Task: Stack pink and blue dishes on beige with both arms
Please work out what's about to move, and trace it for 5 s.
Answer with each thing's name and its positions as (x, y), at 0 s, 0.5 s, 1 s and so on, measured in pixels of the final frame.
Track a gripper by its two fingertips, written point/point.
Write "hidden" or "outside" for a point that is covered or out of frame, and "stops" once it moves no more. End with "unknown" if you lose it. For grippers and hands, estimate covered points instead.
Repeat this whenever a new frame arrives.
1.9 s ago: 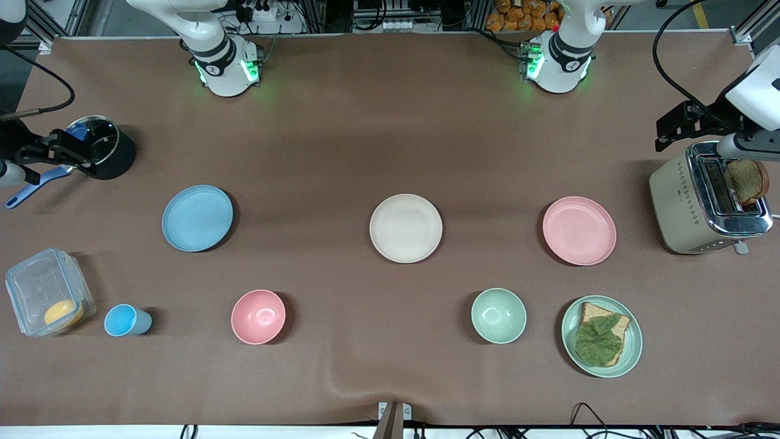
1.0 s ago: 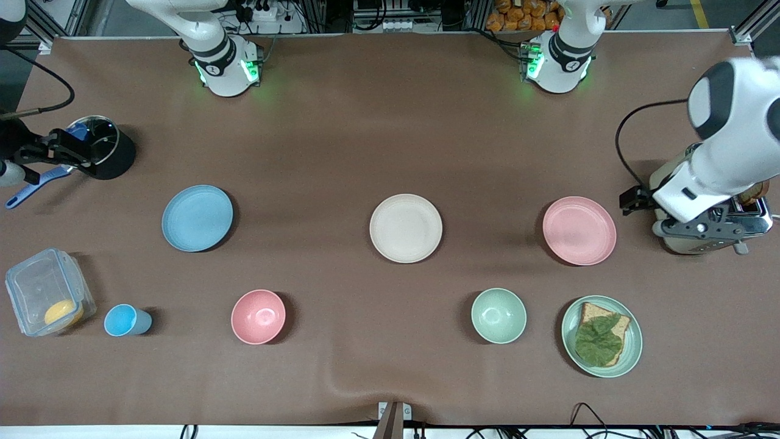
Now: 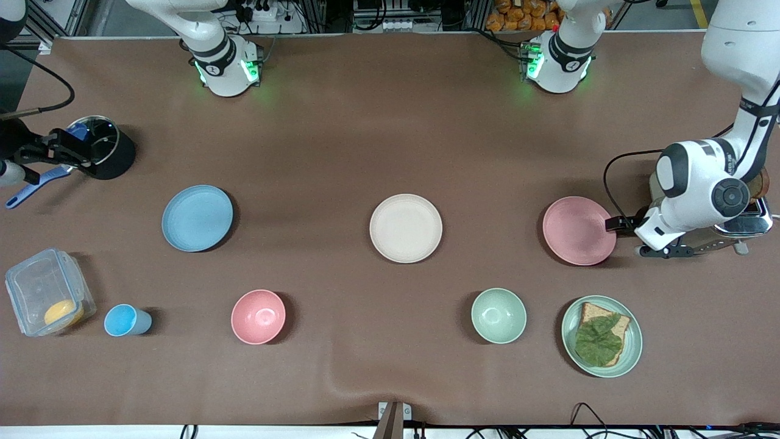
pink plate: (579, 230) (579, 230) (564, 233) (548, 236) (483, 230) (403, 219) (407, 229) stops
robot's left gripper: (609, 229)/(641, 230) (608, 231)/(630, 231) (613, 233)/(615, 233) (590, 238)/(592, 238) (518, 228)/(520, 228) (440, 217)/(441, 217) (442, 229)/(444, 229) (441, 227)/(442, 227) (438, 225)/(440, 225) (429, 231)/(453, 232) (492, 233)/(531, 234)
robot's right gripper: (41, 179)/(93, 171) (43, 180)/(95, 171) (42, 179)/(95, 170) (43, 179)/(95, 170) (44, 179)/(96, 170) (44, 179)/(97, 170) (45, 179)/(97, 170) (52, 179)/(103, 170) (74, 193)/(120, 184) (106, 220)/(147, 213) (135, 235)/(167, 227)

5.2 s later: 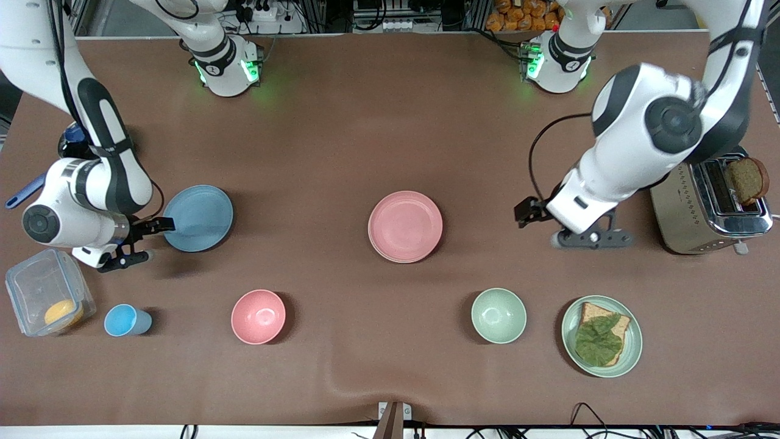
blue plate: (197, 218) (197, 218) (207, 216) (268, 208) (355, 208) (398, 212) (404, 218) (405, 226) stops
robot's left gripper: (520, 225)/(561, 225) (576, 182)/(625, 180) (616, 168)/(666, 163) (677, 160)/(732, 157) (673, 159)/(729, 158) (671, 159)/(726, 158) (669, 160)/(723, 159) (668, 161)/(722, 160) stops
robot's right gripper: (140, 235)/(170, 227) (158, 232)/(173, 227) (169, 223)/(170, 222) (228, 220)/(229, 219) (327, 215)/(328, 214) (362, 218)/(363, 218) (369, 224)/(372, 222) (340, 246)/(367, 234) (229, 244)/(268, 231) (90, 211)/(137, 204) (75, 197)/(122, 192)

